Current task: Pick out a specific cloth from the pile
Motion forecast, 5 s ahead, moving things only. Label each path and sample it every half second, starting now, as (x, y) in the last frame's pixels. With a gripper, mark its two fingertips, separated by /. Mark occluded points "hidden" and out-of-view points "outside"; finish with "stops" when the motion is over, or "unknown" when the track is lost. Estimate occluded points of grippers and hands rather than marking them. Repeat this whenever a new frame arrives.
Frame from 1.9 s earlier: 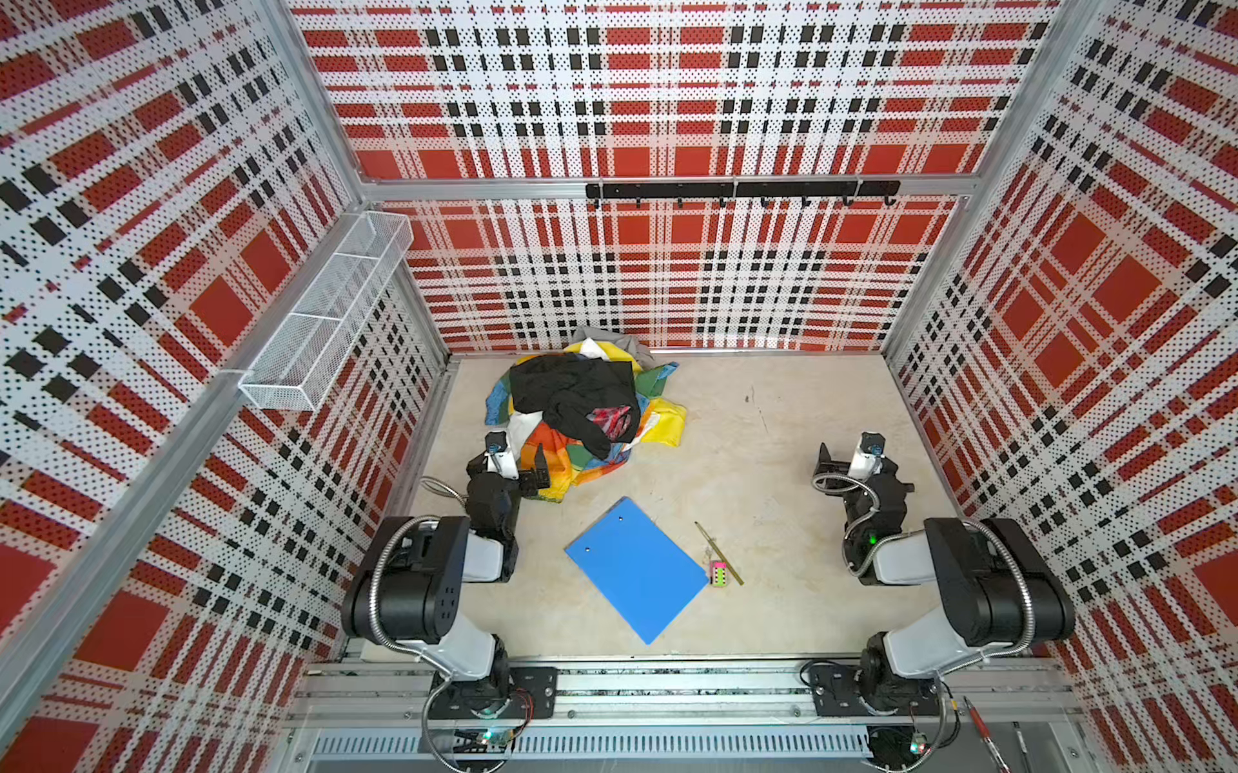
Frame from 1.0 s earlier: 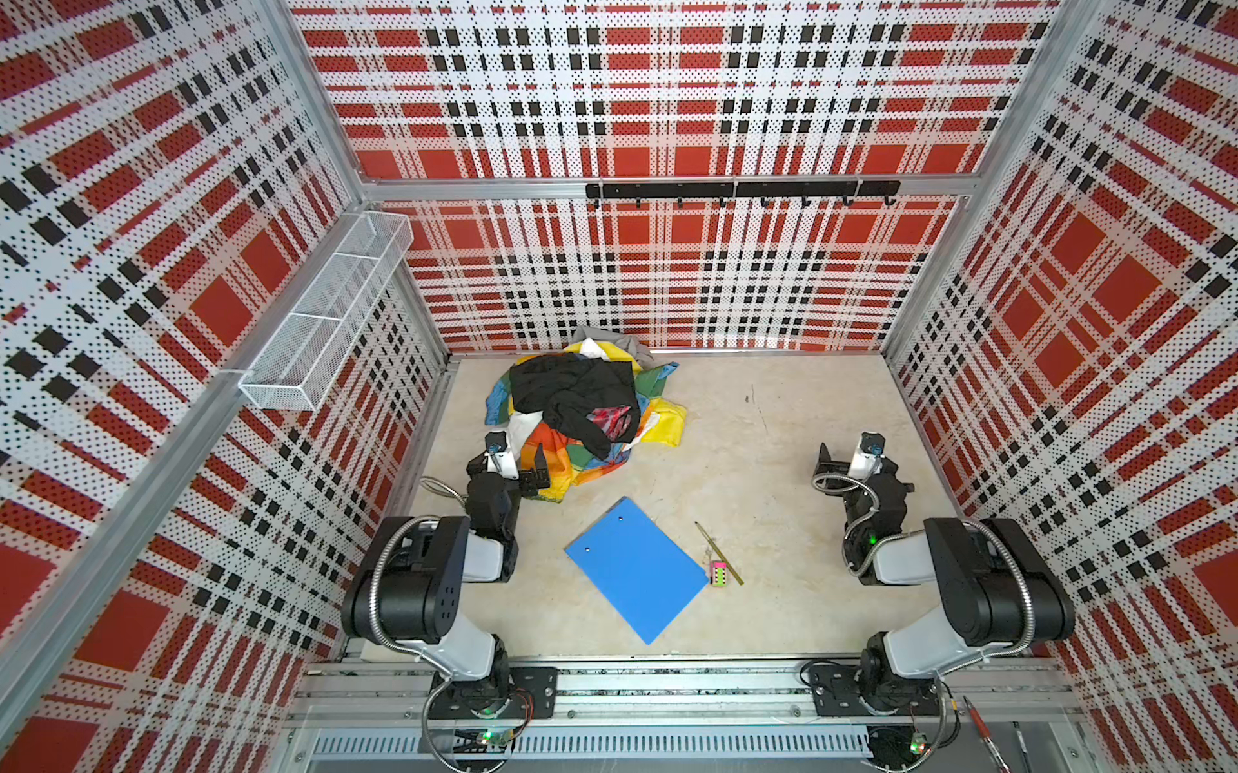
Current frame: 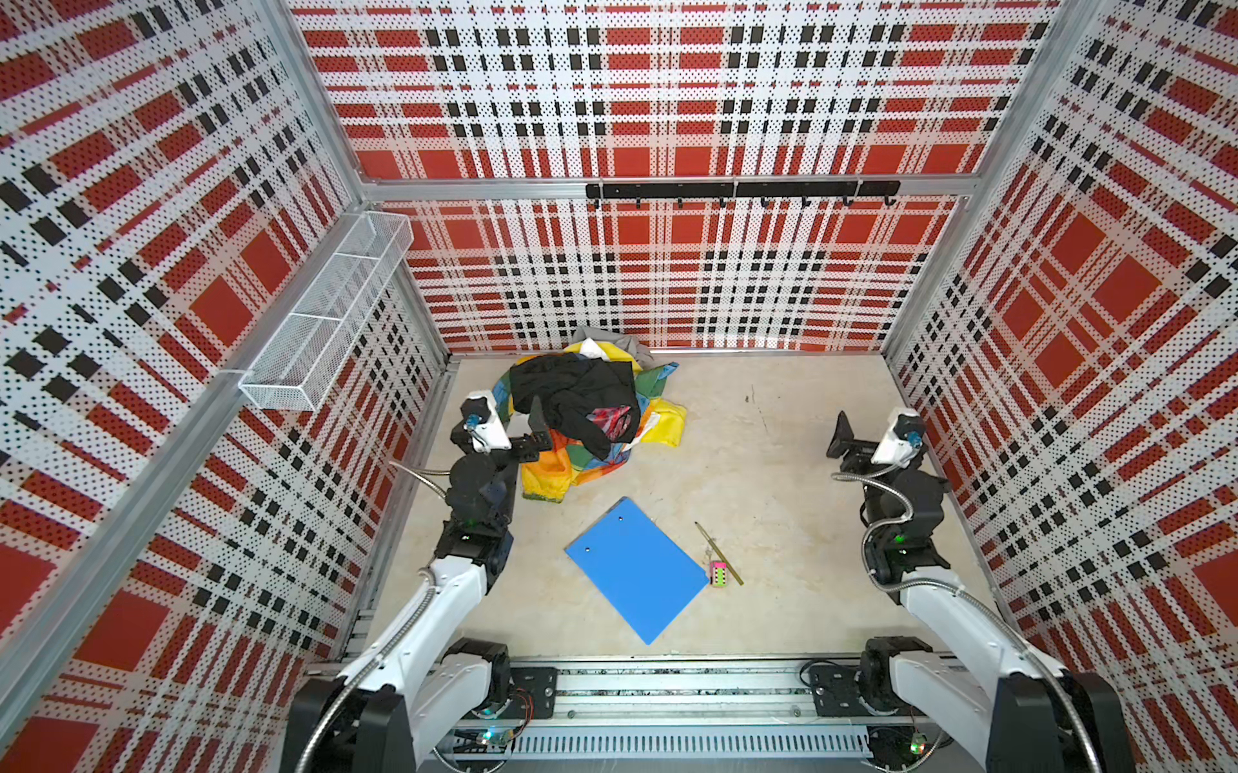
white cloth: (561, 404) (561, 404) (561, 404) (561, 404) (572, 401) (584, 393) (593, 392) (580, 415) (575, 435) stops
black cloth with pink print: (578, 398) (578, 398) (578, 398) (578, 398) (581, 395) (585, 389) (553, 382) (525, 355) (564, 359) (586, 358) (594, 353)
rainbow cloth: (571, 427) (571, 427) (571, 427) (571, 427) (572, 426) (577, 417) (577, 414) (545, 415) (528, 401) (526, 392) (526, 389)
left gripper: (466, 406)/(536, 398) (481, 425)/(518, 423) (505, 440)/(526, 443) (538, 426)/(561, 438) (555, 401)/(572, 417) (556, 387)/(567, 396) (511, 373)/(519, 378) (488, 332)/(496, 336) (552, 337)/(560, 343) (581, 344)/(587, 350) (592, 337)/(598, 346)
right gripper: (841, 410)/(907, 419) (768, 429)/(824, 428) (708, 454)/(760, 445) (709, 455)/(759, 446) (716, 456)/(767, 449) (722, 457)/(773, 452) (723, 461)/(775, 455) stops

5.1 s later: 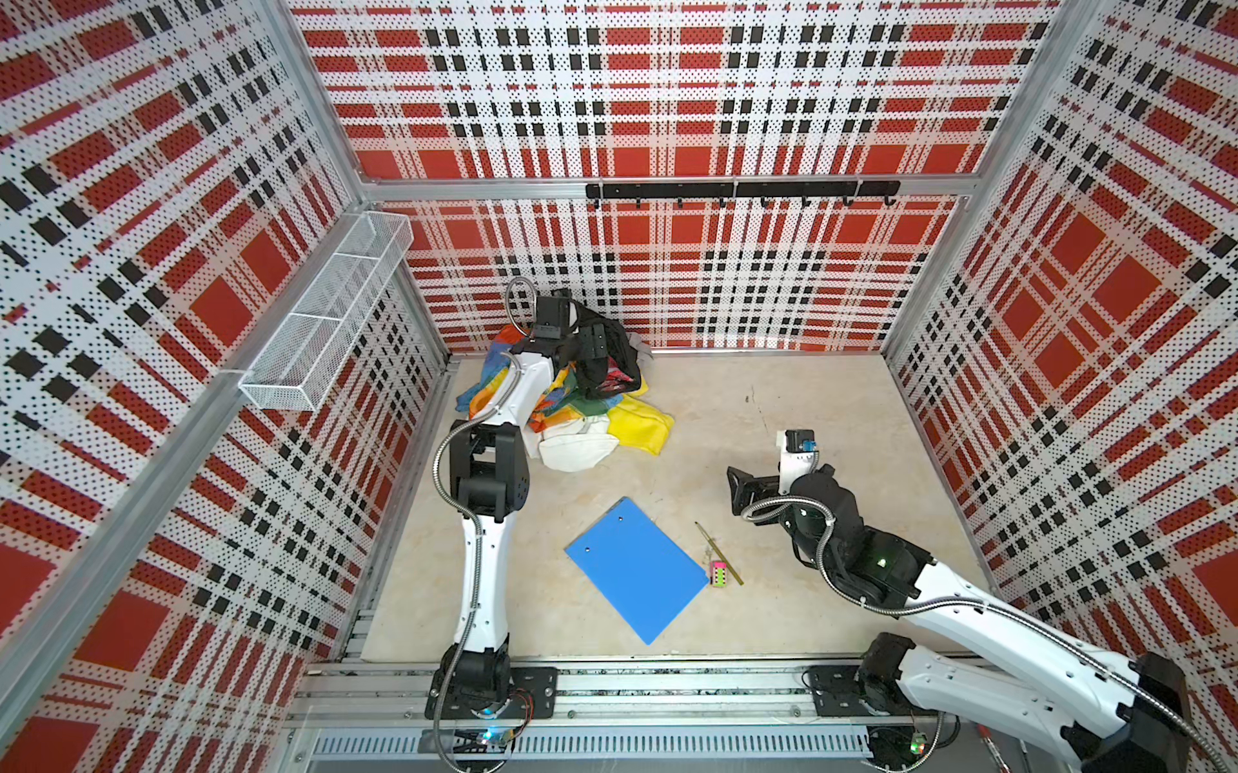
white cloth: (575, 439) (575, 439) (575, 439) (575, 439) (575, 437) (575, 427) (564, 409) (553, 390) (543, 357) (557, 341) (588, 330)
rainbow cloth: (526, 388) (533, 392) (528, 384) (526, 383) (526, 382) (526, 376) (520, 380) (512, 386) (499, 384) (499, 388) (508, 394)
left gripper: (596, 334)/(602, 344) (568, 297)/(581, 310) (554, 416)/(569, 431) (550, 443)/(565, 460) (551, 430)/(562, 448) (546, 412)/(552, 419) (534, 358)/(540, 364) (521, 299)/(526, 305) (494, 232)/(501, 236) (503, 182)/(511, 186) (520, 119)/(528, 125)

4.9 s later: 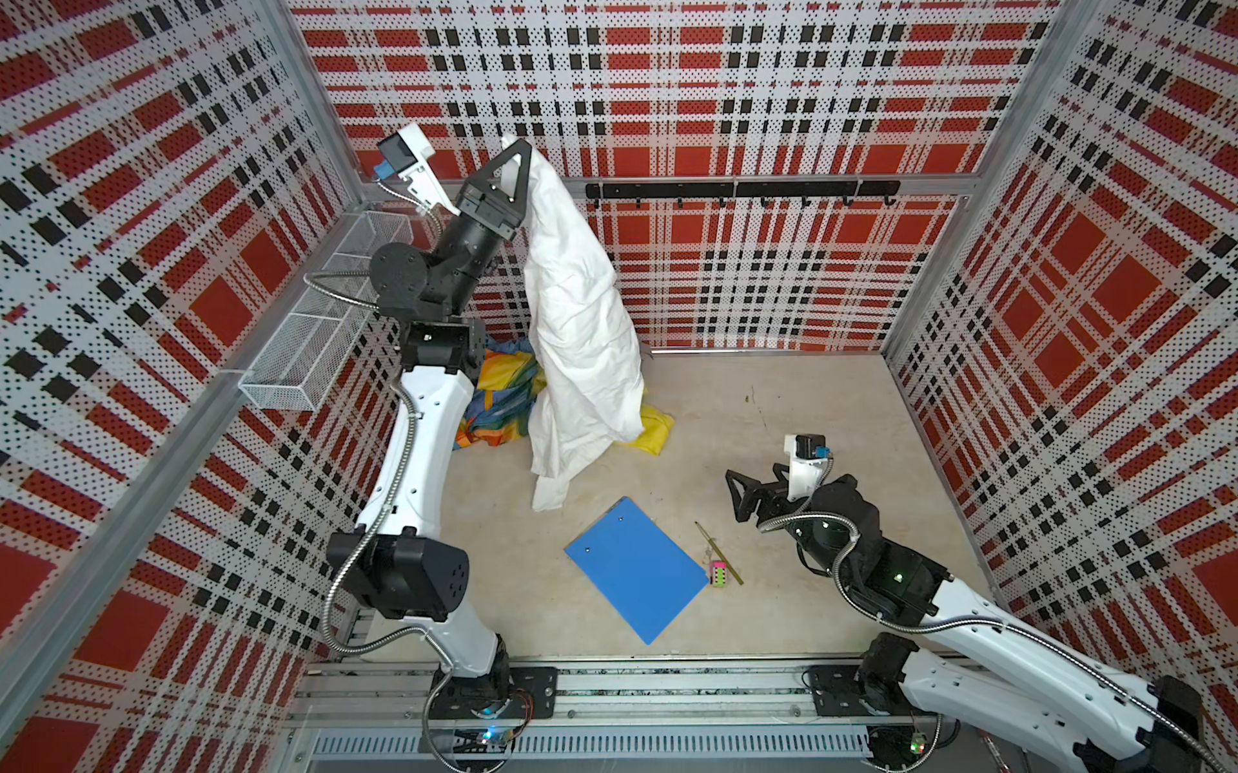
white cloth: (584, 334) (600, 319) (586, 309) (655, 316) (701, 332) (697, 339) (693, 368) (722, 427) (737, 395) (798, 343) (845, 363)
olive pencil: (720, 553) (720, 553) (720, 553) (720, 553) (720, 553) (720, 553) (720, 553) (743, 579) stops
left gripper: (522, 139)/(530, 145) (515, 66)/(524, 70) (551, 54)/(561, 58) (621, 75)/(631, 79) (688, 107)/(698, 111) (702, 126)/(712, 130) (656, 160)/(664, 166) (630, 301)/(653, 302) (588, 420)/(629, 427) (576, 457)/(616, 466) (574, 473)/(616, 483)
right gripper: (727, 472)/(776, 466) (752, 466)/(803, 466) (787, 464)/(838, 473) (769, 461)/(821, 463) (720, 429)/(773, 416) (712, 382)/(734, 379) (732, 364)/(741, 362) (746, 343)/(754, 341) (791, 283)/(799, 280) (860, 199)/(869, 196) (895, 204)/(904, 201)

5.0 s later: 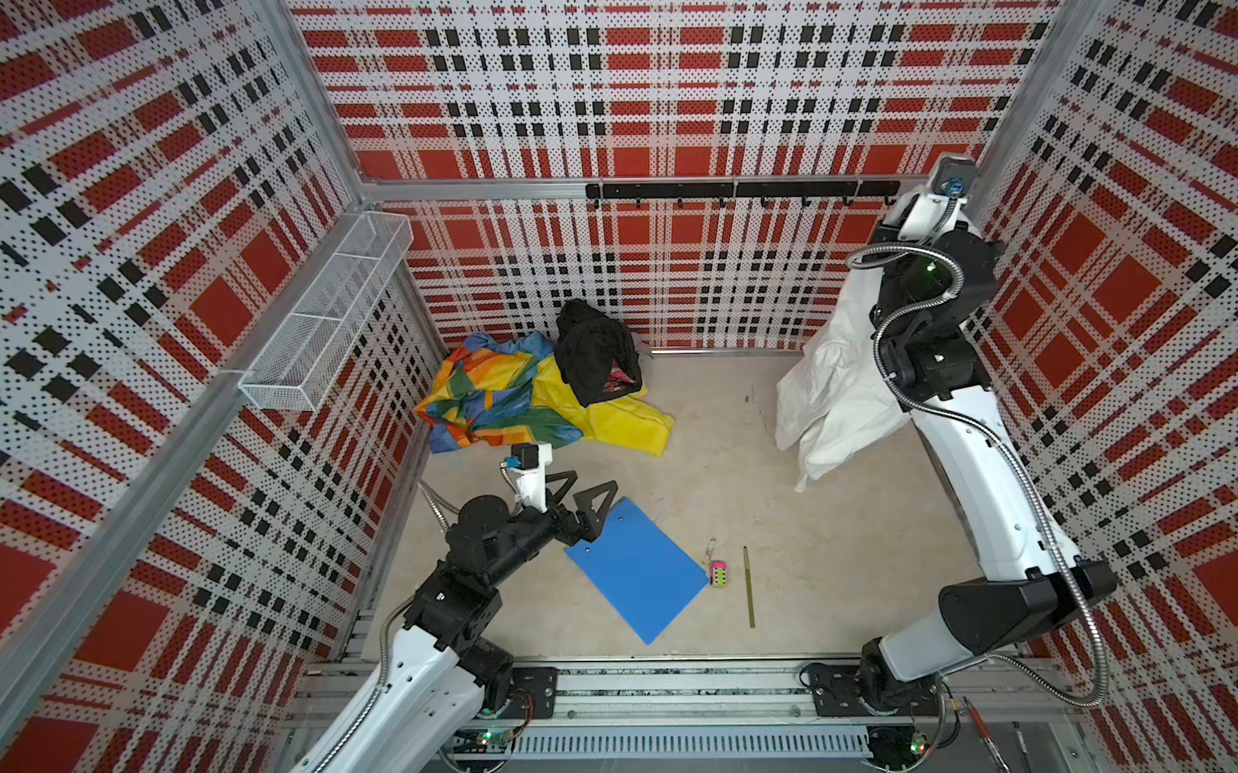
white cloth: (847, 367) (811, 393) (805, 409) (796, 413) stops
left gripper: (575, 473)/(617, 483) (577, 476)/(620, 485) (584, 483)/(627, 492) (591, 491)/(632, 498) (587, 488)/(628, 492) (559, 475)/(602, 470) (533, 465)/(569, 453) (490, 464)/(535, 455) (484, 454)/(540, 449) stops
right gripper: (896, 209)/(905, 205) (842, 319)/(850, 316) (846, 365)/(854, 361) (819, 372)/(825, 366) (801, 409)/(809, 400) (812, 406)/(832, 383) (824, 370)/(874, 378) (839, 429)/(895, 439) (833, 449)/(901, 458) (825, 446)/(892, 457) (824, 446)/(887, 458)

